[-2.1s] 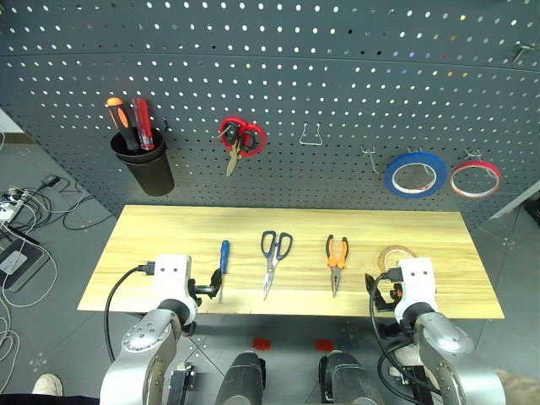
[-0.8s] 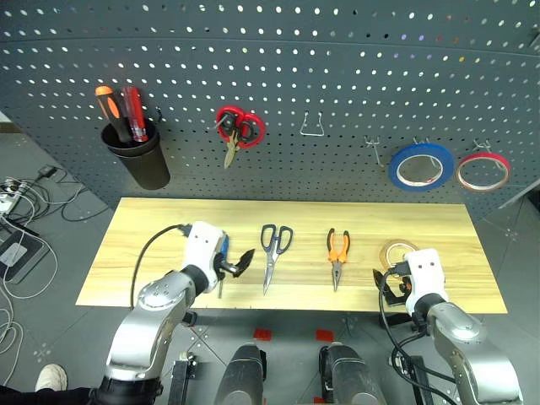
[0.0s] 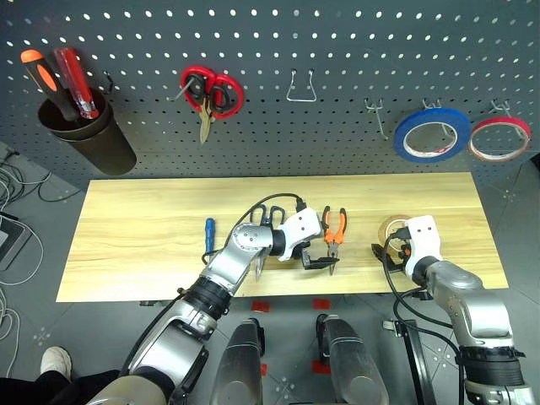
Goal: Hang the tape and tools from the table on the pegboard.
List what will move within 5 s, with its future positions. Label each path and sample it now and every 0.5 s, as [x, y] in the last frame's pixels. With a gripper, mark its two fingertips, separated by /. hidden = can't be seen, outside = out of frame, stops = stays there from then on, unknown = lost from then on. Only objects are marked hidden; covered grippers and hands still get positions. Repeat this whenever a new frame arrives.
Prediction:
yellow tape roll: [398, 234] [398, 230] [400, 228] [405, 218] [388, 194] [370, 170] [369, 171] [367, 171] [364, 155] [364, 146] [364, 144]
orange-handled pliers: [334, 237] [333, 234] [333, 234] [333, 237] [335, 248] [337, 259] [336, 260] [336, 262] [333, 249] [332, 243] [333, 240]
blue-handled scissors: [265, 236] [262, 233] [262, 233] [263, 236] [268, 246] [273, 256] [273, 256] [273, 257] [267, 249] [264, 244] [264, 242]
blue screwdriver: [209, 245] [207, 242] [207, 242] [206, 243] hidden hidden hidden [223, 266] [215, 259] [211, 254] [210, 252]
left gripper: [319, 224]/[340, 260] [336, 214]/[352, 249] [337, 209]/[350, 245] [338, 204]/[350, 240] [322, 189]/[344, 223] [307, 175]/[337, 205] [304, 197]/[331, 227] [298, 223]/[321, 254] [275, 238]/[295, 267] [261, 242]/[282, 270] [258, 238]/[279, 267]
right gripper: [372, 245]/[418, 240] [377, 237]/[413, 234] [392, 237]/[404, 235] [394, 230]/[402, 228] [370, 210]/[378, 205] [345, 189]/[354, 182] [343, 207]/[362, 196] [340, 230]/[372, 214] [331, 248]/[365, 240] [324, 250]/[352, 246] [325, 246]/[345, 244]

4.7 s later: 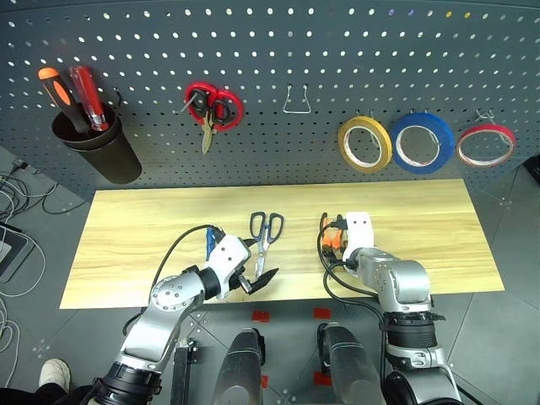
orange-handled pliers: [332, 241] [333, 239] [333, 236] [338, 237] [346, 243] [352, 250] [352, 252] [352, 252] [351, 246] [336, 191] [330, 106]
blue-handled scissors: [264, 242] [264, 242] [263, 241] [264, 241] [265, 241] [266, 241] [265, 241] [265, 241] [264, 242] [267, 247] [271, 253]
blue screwdriver: [210, 252] [210, 252] [209, 252] [210, 251] [211, 251] [211, 251] [210, 251] [211, 251] [210, 251] [214, 257] [220, 263]
left gripper: [258, 240]/[279, 268] [257, 238]/[279, 266] [257, 235]/[279, 263] [258, 234]/[280, 261] [265, 232]/[287, 261] [274, 233]/[296, 262] [283, 241]/[304, 271] [286, 243]/[307, 274] [284, 243]/[306, 274] [264, 224]/[293, 248] [245, 177]/[283, 193]
right gripper: [324, 249]/[347, 246] [325, 245]/[344, 242] [327, 240]/[340, 238] [332, 243]/[344, 238] [344, 252]/[353, 244] [349, 258]/[358, 247] [341, 261]/[353, 243] [340, 259]/[352, 244] [335, 246]/[348, 235] [318, 190]/[337, 181] [311, 108]/[339, 101]

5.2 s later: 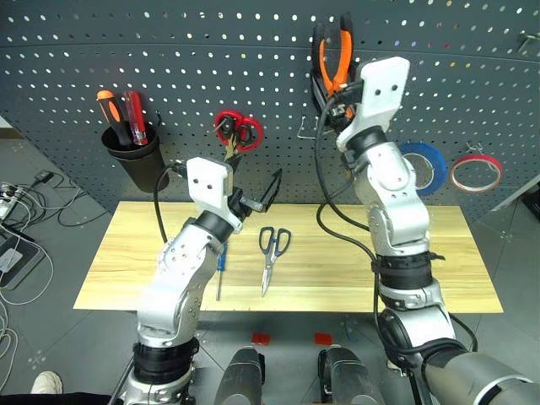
yellow tape roll: hidden [370, 168] [373, 167] [375, 166] [369, 165] [370, 165] [372, 154] [376, 146] [379, 140] [381, 134] [377, 140]
orange-handled pliers: [332, 72] [321, 72] [320, 90] [320, 108] [315, 119] [319, 119] [318, 105] [319, 94] [320, 85] [320, 78] [318, 86]
blue-handled scissors: [272, 256] [273, 255] [274, 254] [275, 254] [271, 254] [273, 253] [271, 246] [270, 240] [270, 234] [270, 230] [257, 212]
blue screwdriver: [221, 265] [222, 264] hidden hidden hidden [222, 262] [218, 254] [216, 249] [214, 245] stops
left gripper: [241, 154]/[281, 169] [240, 145]/[283, 155] [245, 144]/[288, 155] [249, 144]/[294, 154] [259, 148]/[300, 156] [251, 204]/[294, 209] [237, 228]/[278, 231] [243, 234]/[272, 239] [253, 237]/[269, 240] [261, 239]/[266, 240] [245, 225]/[250, 227]
right gripper: [312, 74]/[343, 68] [302, 68]/[331, 64] [304, 80]/[333, 76] [306, 93]/[334, 89] [312, 104]/[354, 96] [309, 176]/[347, 158] [302, 251]/[323, 218] [297, 255]/[317, 222] [295, 256]/[315, 223] [293, 255]/[312, 222] [299, 232]/[323, 200]

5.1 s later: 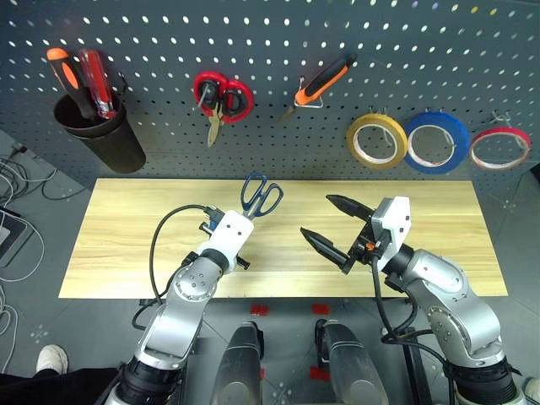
yellow tape roll: [376, 141] [376, 159] [374, 163] [372, 166] [371, 167] [370, 169] [375, 156] [380, 144] [381, 140] [381, 142] [381, 151]
orange-handled pliers: [318, 87] [321, 111] [321, 117] [320, 121] [320, 123] [318, 124] [320, 107] [323, 91] [322, 85] [323, 88] [326, 100]
blue-handled scissors: [255, 208] [239, 159] [235, 155] [238, 157] [243, 145] [242, 147] [236, 131] [230, 117] [227, 113] [228, 115] [237, 123]
blue screwdriver: [213, 244] [220, 258] [221, 260] [222, 263] [222, 263] [222, 263] [220, 254] [217, 246] [217, 242] [215, 226] [198, 169]
left gripper: [242, 222]/[247, 224] [223, 181]/[229, 182] [223, 180]/[229, 181] [221, 187]/[236, 189] [199, 198]/[248, 203] [183, 225]/[235, 228] [188, 232]/[234, 234] [194, 237]/[230, 239] [208, 233]/[223, 234] [212, 217]/[220, 218] [195, 161]/[205, 163]
right gripper: [300, 228]/[326, 196] [304, 207]/[332, 175] [304, 199]/[333, 166] [305, 194]/[335, 160] [305, 200]/[334, 167] [299, 231]/[324, 197] [287, 240]/[309, 205] [279, 247]/[298, 211] [280, 246]/[299, 210] [279, 238]/[300, 202] [275, 218]/[299, 182]

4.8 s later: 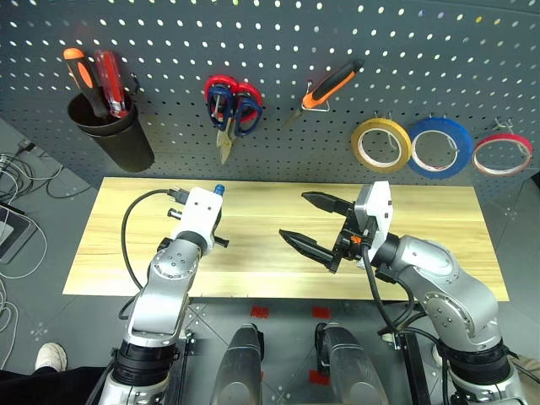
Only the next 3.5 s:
yellow tape roll: [381, 144] [381, 161] [384, 164] [384, 164] [385, 164] [385, 164] [381, 166] [379, 170]
orange-handled pliers: [324, 92] [330, 111] [332, 113] [332, 113] [332, 113] [332, 113] [331, 118] [329, 123]
blue-handled scissors: [230, 117] [247, 132] [251, 135] [251, 135] [251, 135] [251, 135] [251, 138] [251, 143]
blue screwdriver: [213, 210] [175, 106] [148, 34] [146, 69] [143, 105] [155, 130] [157, 132] [161, 135]
left gripper: [211, 202]/[219, 204] [171, 100]/[182, 100] [142, 30]/[154, 30] [121, 52]/[152, 52] [101, 75]/[149, 74] [103, 87]/[165, 85] [169, 145]/[226, 154] [201, 194]/[253, 203]
right gripper: [279, 230]/[301, 194] [268, 198]/[294, 164] [256, 168]/[286, 138] [257, 170]/[287, 140] [258, 172]/[289, 142] [271, 177]/[299, 148] [307, 201]/[340, 180] [332, 218]/[368, 202]

